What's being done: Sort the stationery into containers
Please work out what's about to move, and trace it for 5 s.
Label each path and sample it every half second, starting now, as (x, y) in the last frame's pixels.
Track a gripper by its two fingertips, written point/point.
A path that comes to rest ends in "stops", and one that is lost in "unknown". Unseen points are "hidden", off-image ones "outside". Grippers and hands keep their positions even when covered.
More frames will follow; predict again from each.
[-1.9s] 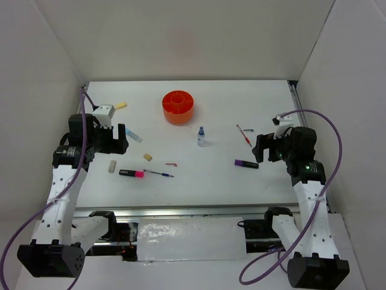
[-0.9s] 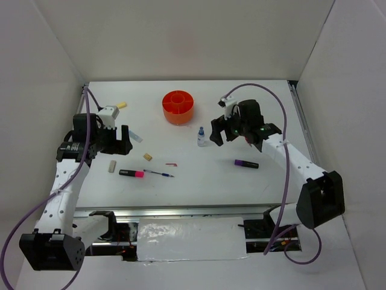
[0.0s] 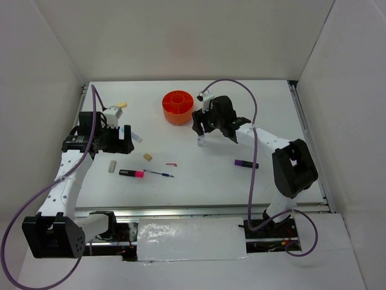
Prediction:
small clear bottle with blue cap: (201, 137) (201, 137) (201, 137) (200, 122) (187, 89) (181, 85) (178, 93) (177, 98) stops
robot's left gripper: (114, 145)/(133, 147) (114, 145)/(133, 147) (115, 145)/(133, 147) (115, 145)/(133, 147) (115, 144)/(134, 146) (116, 143)/(134, 145) (116, 144)/(135, 146) (115, 146)/(132, 154) (126, 153)/(135, 168) (152, 161)/(154, 172) (159, 164)/(159, 176)
robot's right gripper: (193, 128)/(204, 121) (193, 128)/(203, 122) (197, 128)/(202, 126) (198, 124)/(201, 122) (185, 69)/(188, 67) (178, 80)/(181, 78) (174, 86)/(177, 84) (168, 91)/(181, 82) (186, 91)/(200, 82) (225, 123)/(237, 119) (237, 129)/(247, 126)

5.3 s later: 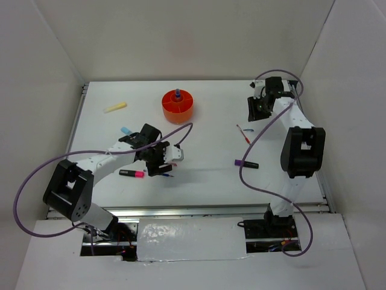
blue pen cap: (249, 130) (249, 130) (249, 130) (249, 130) hidden hidden (220, 126) (209, 138) (191, 157) (182, 165) (181, 166)
robot's left gripper: (161, 159)/(162, 174) (161, 157)/(162, 172) (162, 159)/(163, 175) (162, 159)/(163, 175) (162, 160)/(162, 175) (162, 157)/(164, 172) (156, 141)/(162, 156) (164, 145)/(165, 161) (175, 153)/(173, 167) (177, 152)/(174, 164) (179, 155)/(176, 165)
robot's right gripper: (249, 121)/(254, 120) (255, 125)/(260, 122) (255, 132)/(258, 127) (248, 134)/(250, 129) (249, 134)/(251, 129) (250, 133)/(250, 132) (241, 127)/(241, 126) (197, 150)/(197, 149) (188, 162)/(187, 161) (183, 167)/(183, 166) (182, 167)/(182, 167)

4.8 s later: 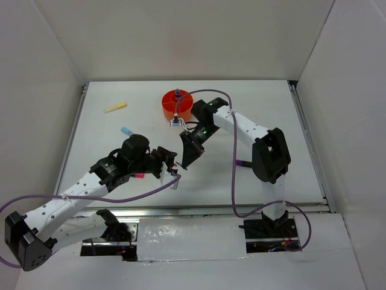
blue pen cap: (182, 166) (181, 166) (180, 166) (178, 162) (176, 158) (176, 144) (183, 138) (182, 131) (182, 130) (186, 130) (201, 130)
robot's left gripper: (177, 154)/(175, 164) (179, 158)/(177, 166) (178, 161)/(177, 164) (176, 165)/(176, 165) (174, 162)/(174, 162) (181, 149)/(181, 149) (183, 146)/(183, 146) (183, 138)/(183, 138) (184, 135)/(184, 135) (185, 134)/(185, 134) (163, 132)/(175, 145)
robot's right gripper: (182, 167)/(182, 167) (181, 167)/(181, 166) (180, 166)/(180, 166) (179, 161)/(178, 159) (214, 123)/(218, 118) (206, 122)/(210, 118) (189, 128)/(192, 127) (182, 122)/(185, 124) (178, 125)/(180, 126) (178, 124)/(179, 125) (200, 116)/(201, 116)

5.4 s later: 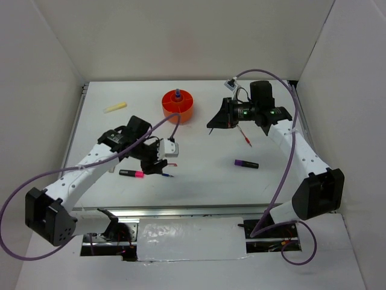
blue pen cap: (212, 130) (215, 134) (218, 137) (220, 136) (220, 130) (218, 126) (212, 129) (210, 130) (212, 130) (210, 132) (209, 135)
blue pen: (159, 173) (159, 173) (159, 173) (162, 172) (179, 163) (192, 154) stops
robot's left gripper: (162, 160)/(163, 172) (157, 169)/(156, 179) (154, 167)/(153, 175) (155, 171)/(154, 173) (173, 156)/(173, 158) (189, 160)/(189, 161) (192, 156)/(192, 157) (192, 155)/(192, 156) (191, 157)/(192, 157) stops
robot's right gripper: (208, 125)/(208, 125) (212, 133)/(212, 133) (214, 133)/(215, 133) (216, 132)/(216, 132) (218, 127)/(219, 127) (214, 118)/(214, 117) (207, 124)/(207, 123) (204, 126)/(204, 126) (207, 125)/(207, 124) (205, 128)/(205, 127) (204, 130)/(204, 129)

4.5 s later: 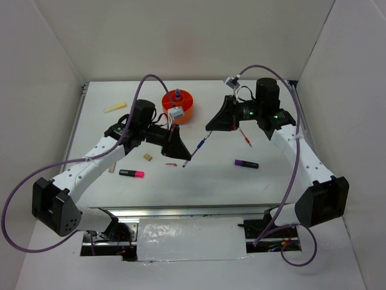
blue pen cap: (210, 132) (209, 135) (209, 136) (206, 138) (201, 136) (195, 152) (198, 148) (204, 133) (204, 130) (203, 129) (200, 129)
blue pen: (195, 151) (194, 152) (194, 152) (194, 152) (194, 149) (190, 167) (193, 163) (197, 148) (196, 145) stops
robot's left gripper: (191, 157)/(191, 158) (191, 158)/(191, 159) (191, 158)/(191, 159) (191, 157)/(191, 158) (193, 156)/(193, 156) (191, 134)/(191, 134) (178, 132)/(183, 139) (188, 159)/(192, 168) (192, 161)/(195, 166) stops
robot's right gripper: (205, 127)/(205, 127) (204, 130)/(204, 129) (205, 130)/(205, 130) (201, 134)/(201, 134) (196, 133)/(196, 132) (189, 151)/(188, 151) (194, 144)/(194, 144) (200, 129)/(200, 128) (199, 126)/(199, 125) (198, 125)/(198, 125) (194, 125)/(194, 124)

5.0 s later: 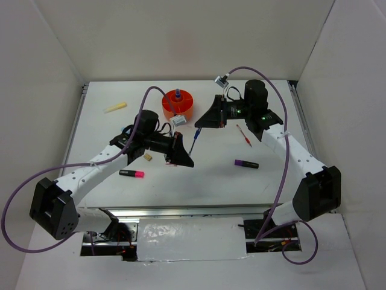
blue pen cap: (200, 129) (199, 128) (198, 127) (196, 125) (195, 123) (194, 121) (192, 120) (190, 118) (190, 116) (192, 115) (197, 113)
blue pen: (194, 143) (193, 143) (192, 141) (190, 139) (189, 137) (188, 136) (186, 134) (184, 133) (185, 130) (187, 129) (190, 127)
robot's left gripper: (194, 163)/(194, 163) (194, 162)/(194, 163) (193, 162)/(193, 162) (192, 159)/(192, 159) (191, 156)/(191, 157) (190, 155)/(190, 155) (187, 153)/(188, 153) (186, 151)/(186, 151) (186, 150)/(187, 150) (187, 148)/(188, 148) (190, 147)/(190, 147)
robot's right gripper: (194, 125)/(194, 124) (193, 124)/(194, 124) (192, 124)/(192, 124) (190, 122)/(191, 121) (189, 119)/(190, 119) (188, 119)/(188, 118) (185, 117)/(186, 116) (183, 116)/(184, 115) (183, 114)/(183, 113) (187, 112)/(187, 112) (190, 110)/(190, 110)

